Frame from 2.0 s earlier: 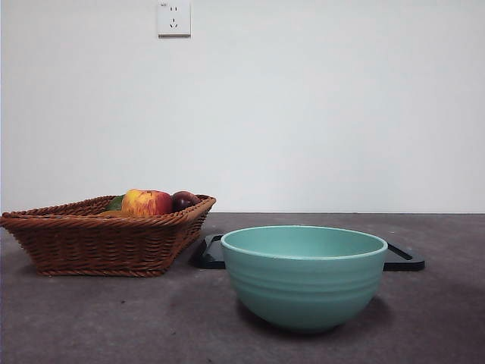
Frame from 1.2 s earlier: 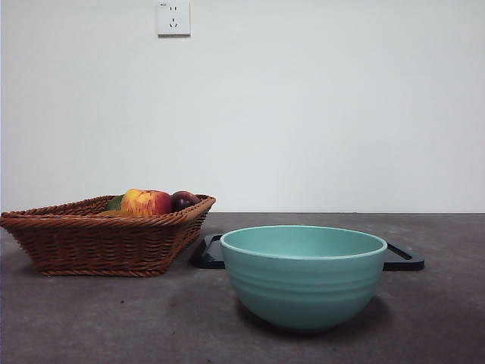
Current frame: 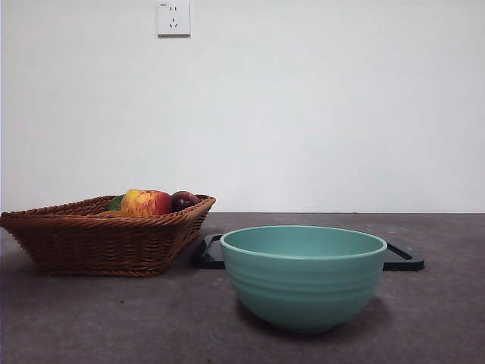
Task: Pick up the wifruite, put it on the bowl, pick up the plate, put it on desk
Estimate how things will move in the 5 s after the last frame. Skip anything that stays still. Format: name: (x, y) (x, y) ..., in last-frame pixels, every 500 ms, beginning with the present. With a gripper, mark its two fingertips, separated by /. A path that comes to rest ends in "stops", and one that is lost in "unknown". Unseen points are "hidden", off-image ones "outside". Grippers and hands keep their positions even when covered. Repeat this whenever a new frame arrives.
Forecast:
brown kiwi fruit: (112, 228) (112, 228) (112, 228) (112, 228) (112, 228) (109, 228) (181, 97) (273, 185) (301, 267) (312, 272) (313, 273)
left gripper: outside outside outside (44, 86)/(106, 58) (81, 199)/(140, 193) (91, 227)/(131, 224) (154, 99)/(214, 93) (245, 183)/(311, 185) (279, 269)/(333, 269) (297, 256)/(349, 252) (275, 112)/(334, 85)

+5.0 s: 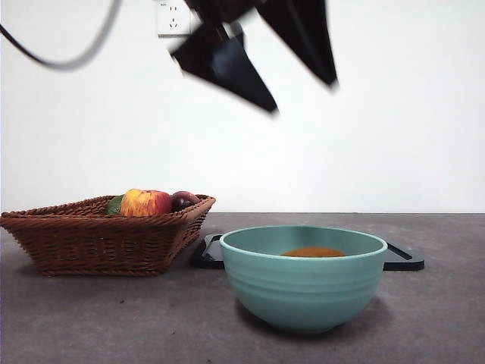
brown kiwi fruit: (313, 273) (313, 273) (313, 273) (313, 273) (313, 273) (313, 273) (313, 273) (311, 271) (302, 262) (282, 193) (292, 193)
teal ribbed bowl: (304, 277) (304, 277) (304, 277) (304, 277) (304, 277) (304, 277) (304, 277) (302, 274) (293, 263) (274, 193) (286, 194)
left gripper: (275, 112)/(334, 85) outside (90, 70)/(120, 0) (92, 64)/(121, 0) stops
right gripper: outside outside outside outside (402, 96)/(458, 150) (344, 198)/(393, 218) (335, 241)/(365, 246) (335, 246)/(349, 247) (331, 240)/(343, 242) (312, 174)/(324, 177) (318, 179)/(327, 182)

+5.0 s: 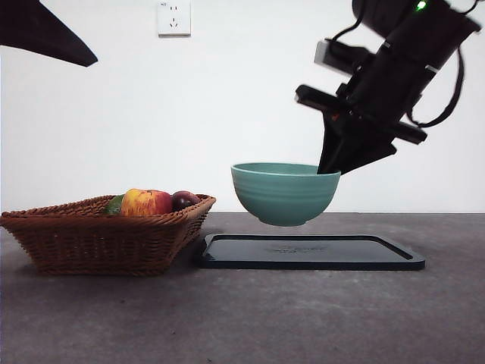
brown kiwi fruit: (292, 192) (293, 220) (294, 229) hidden hidden hidden hidden hidden hidden hidden hidden
teal ribbed bowl: (286, 193) (287, 220) (288, 228) stops
left gripper: (95, 63)/(123, 0) (94, 63)/(122, 0) (92, 64)/(120, 0) (90, 65)/(118, 0) (89, 65)/(118, 0) (90, 65)/(119, 0) (93, 63)/(122, 0) (96, 61)/(125, 0) (96, 61)/(125, 0) (118, 50)/(147, 0) (173, 57)/(209, 11)
right gripper: (318, 177)/(327, 180) (318, 207)/(326, 208) (319, 215)/(327, 216) (314, 215)/(331, 219) (326, 150)/(344, 155) (372, 79)/(391, 88) (414, 45)/(434, 61) (435, 52)/(453, 74) (442, 55)/(459, 77) (442, 55)/(459, 77) (437, 48)/(454, 72)

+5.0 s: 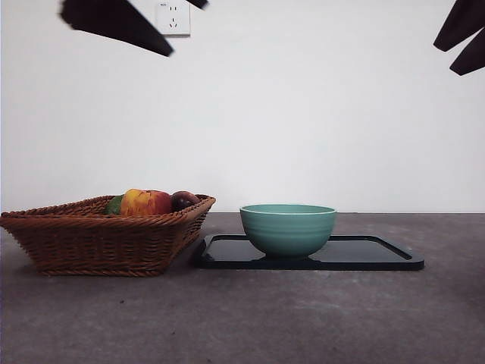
left gripper: (171, 54)/(206, 7) (239, 125)/(269, 104) (277, 181)/(304, 177) (291, 216)/(315, 215) (293, 228)/(315, 227) (292, 230)/(312, 228) (290, 229)/(310, 228) (279, 174)/(301, 171) outside outside outside

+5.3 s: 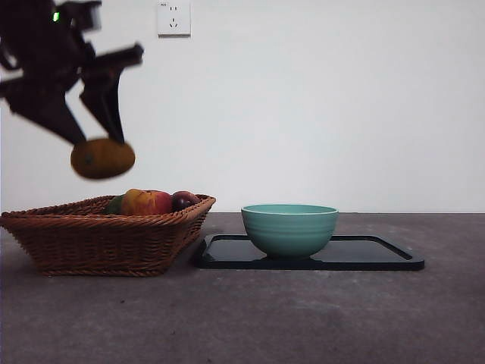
brown kiwi fruit: (102, 158) (100, 207) (108, 228) stops
teal ribbed bowl: (290, 230) (290, 230) (290, 230) (290, 230) (290, 230) (290, 230) (290, 230) (290, 230) (290, 229) (304, 176) (337, 60)
left gripper: (85, 147)/(122, 144) (82, 200)/(123, 197) (89, 173)/(133, 157) (75, 79)/(111, 31) (52, 64)/(78, 0) stops
right gripper: outside outside outside outside outside (465, 38)/(483, 69) (327, 100)/(373, 122) (311, 183)/(349, 194) (316, 216)/(337, 220) (338, 161)/(346, 164) (377, 44)/(389, 49)

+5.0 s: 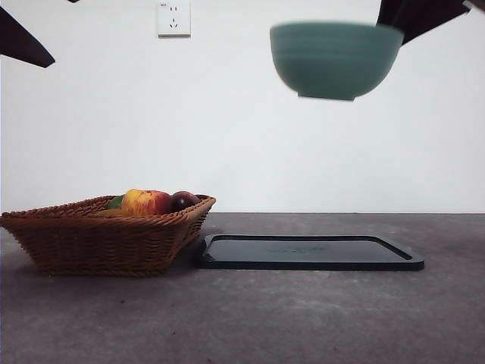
teal ribbed bowl: (336, 59) (323, 160) (302, 249) (296, 275) stops
left gripper: (52, 64)/(77, 0) (52, 64)/(77, 0) (52, 64)/(77, 0) (52, 64)/(77, 0) (52, 64)/(77, 0) (52, 64)/(77, 0) (56, 54)/(73, 12) (61, 40)/(68, 28) (61, 38)/(67, 30) outside outside
right gripper: (376, 44)/(387, 49) (363, 135)/(378, 138) (343, 220)/(355, 222) (331, 221)/(354, 225) (342, 116)/(380, 138) (387, 15)/(420, 64) (410, 16)/(432, 56) (417, 32)/(426, 47) (419, 38)/(426, 47) stops

